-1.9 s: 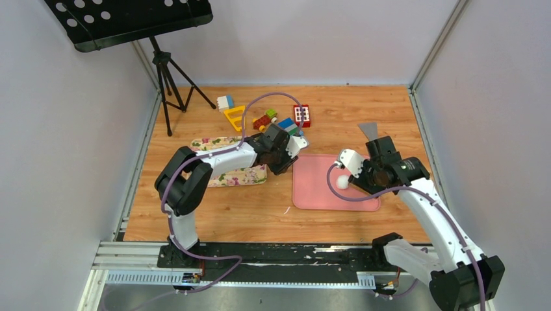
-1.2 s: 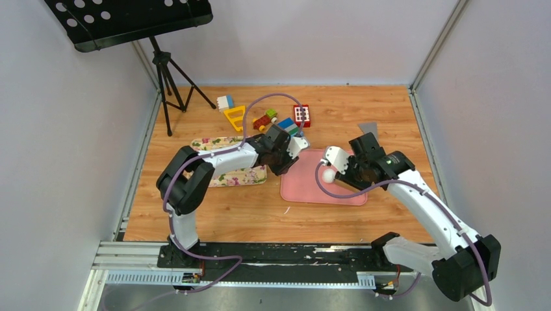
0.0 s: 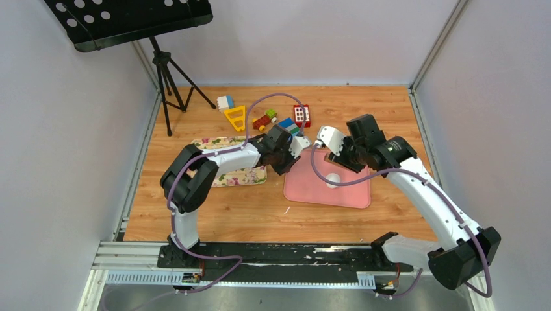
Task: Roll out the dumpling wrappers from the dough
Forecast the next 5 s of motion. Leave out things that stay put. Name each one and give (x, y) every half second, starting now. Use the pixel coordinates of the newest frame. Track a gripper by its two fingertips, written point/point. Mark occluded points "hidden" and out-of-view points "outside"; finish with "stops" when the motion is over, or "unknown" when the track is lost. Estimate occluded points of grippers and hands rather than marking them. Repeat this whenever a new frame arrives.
white dough: (332, 180) (334, 182) hidden hidden (329, 157) (333, 163) hidden hidden (332, 165) (328, 168) (327, 169)
wooden roller: (343, 160) (343, 178) (340, 178) (344, 166) (349, 150) (340, 146) (340, 154) (341, 158) (343, 154) (336, 159) (335, 166)
robot's right gripper: (346, 163)/(349, 156) (348, 179)/(351, 172) (347, 185)/(349, 178) (343, 167)/(346, 160) (354, 150)/(360, 145) (343, 148)/(347, 142) (338, 162)/(341, 157) (346, 146)/(350, 140) (344, 157)/(349, 152) (339, 165)/(343, 159) (336, 169)/(339, 163)

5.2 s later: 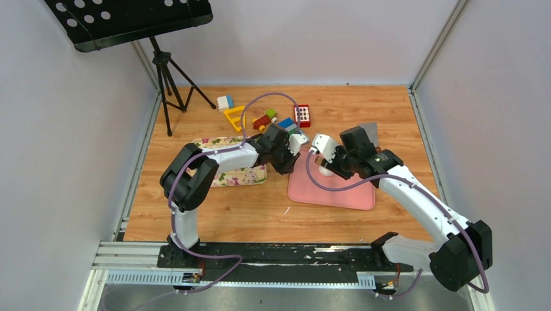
wooden roller: (336, 168) (332, 166) (332, 170) (330, 178) (329, 181) (332, 168) (330, 165) (333, 167) hidden hidden (329, 163)
robot's right gripper: (335, 170)/(338, 164) (334, 170)/(337, 163) (333, 173)/(335, 166) (332, 176)/(334, 169) (337, 185)/(338, 178) (342, 167)/(343, 159) (342, 166)/(342, 158) (342, 168)/(340, 161) (346, 182)/(342, 175) (346, 185)/(343, 179) (339, 166)/(337, 158)

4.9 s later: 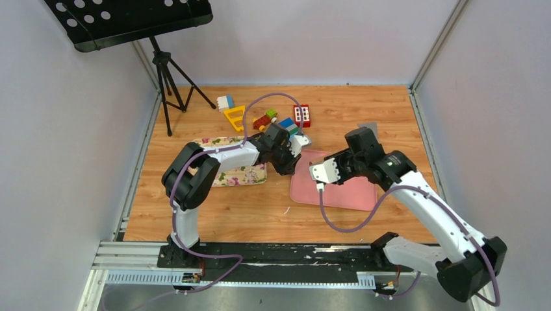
pink mat: (334, 180) (334, 180) (334, 180) (334, 180) (334, 180) (334, 180) (335, 180) (335, 180) (337, 184) (340, 191) (341, 191)
white dough: hidden hidden hidden hidden (330, 167) hidden hidden hidden hidden hidden (335, 182)
robot's right gripper: (340, 164)/(337, 157) (337, 169)/(335, 162) (340, 173)/(337, 167) (341, 176)/(339, 169) (347, 183)/(345, 176) (355, 178)/(353, 171) (347, 162)/(344, 155) (344, 171)/(341, 164) (334, 165)/(332, 158) (341, 174)/(339, 167) (345, 162)/(347, 155)

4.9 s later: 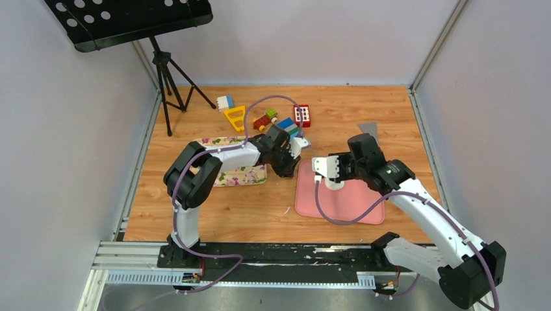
pink mat: (341, 191) (340, 192) (340, 192) (340, 192) (340, 192) (340, 192) (340, 192) (340, 192) (340, 192) (340, 192) (332, 201)
white dough: (335, 182) (334, 181) (335, 182) (335, 182) (334, 183) (332, 183) (331, 183) (330, 184) (329, 183) (327, 183) (322, 188)
wooden roller: hidden (343, 174) (345, 174) (342, 177) (342, 178) (340, 179) (338, 180) (336, 179) (333, 178) (330, 176) (327, 181)
robot's right gripper: (342, 166)/(342, 158) (348, 173)/(352, 167) (345, 166)/(350, 163) (350, 168)/(355, 167) (349, 174)/(355, 172) (346, 176)/(351, 174) (342, 177)/(347, 174) (340, 175)/(345, 173) (338, 168)/(343, 165) (336, 172)/(341, 170) (332, 178)/(337, 176)

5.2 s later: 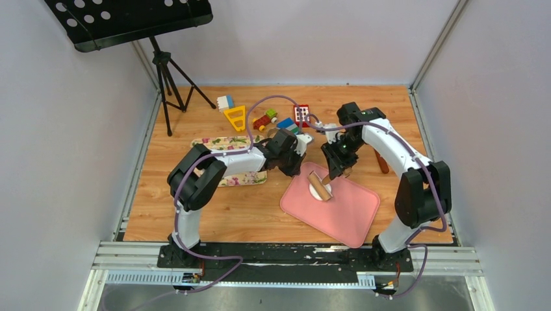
wooden roller: (325, 182) (337, 171) (327, 174) (319, 177) hidden hidden hidden (333, 210) hidden hidden hidden
robot's right gripper: (332, 178)/(337, 175) (341, 168)/(346, 165) (349, 170)/(350, 163) (332, 187)/(331, 180) (331, 194)/(329, 187) (335, 199)/(332, 192) (339, 206)/(337, 199) (341, 195)/(339, 187) (338, 192)/(337, 185) (338, 198)/(335, 191) (339, 200)/(336, 193)

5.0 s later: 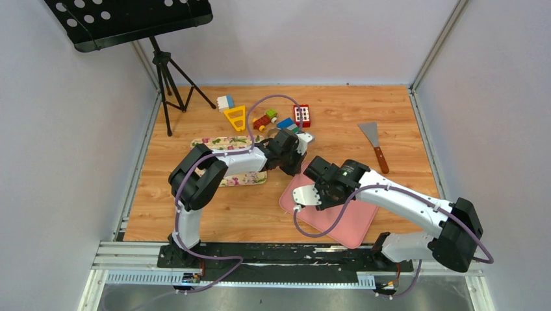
wooden roller: hidden hidden hidden (336, 203) hidden hidden hidden (321, 197) (323, 199) (325, 200) hidden
robot's right gripper: (339, 200)/(336, 193) (340, 203)/(338, 196) (345, 213)/(342, 205) (344, 191)/(342, 184) (339, 191)/(334, 184) (334, 194)/(329, 189) (331, 192)/(326, 187) (335, 197)/(331, 192) (337, 200)/(333, 195) (343, 208)/(338, 202) (346, 216)/(342, 209)

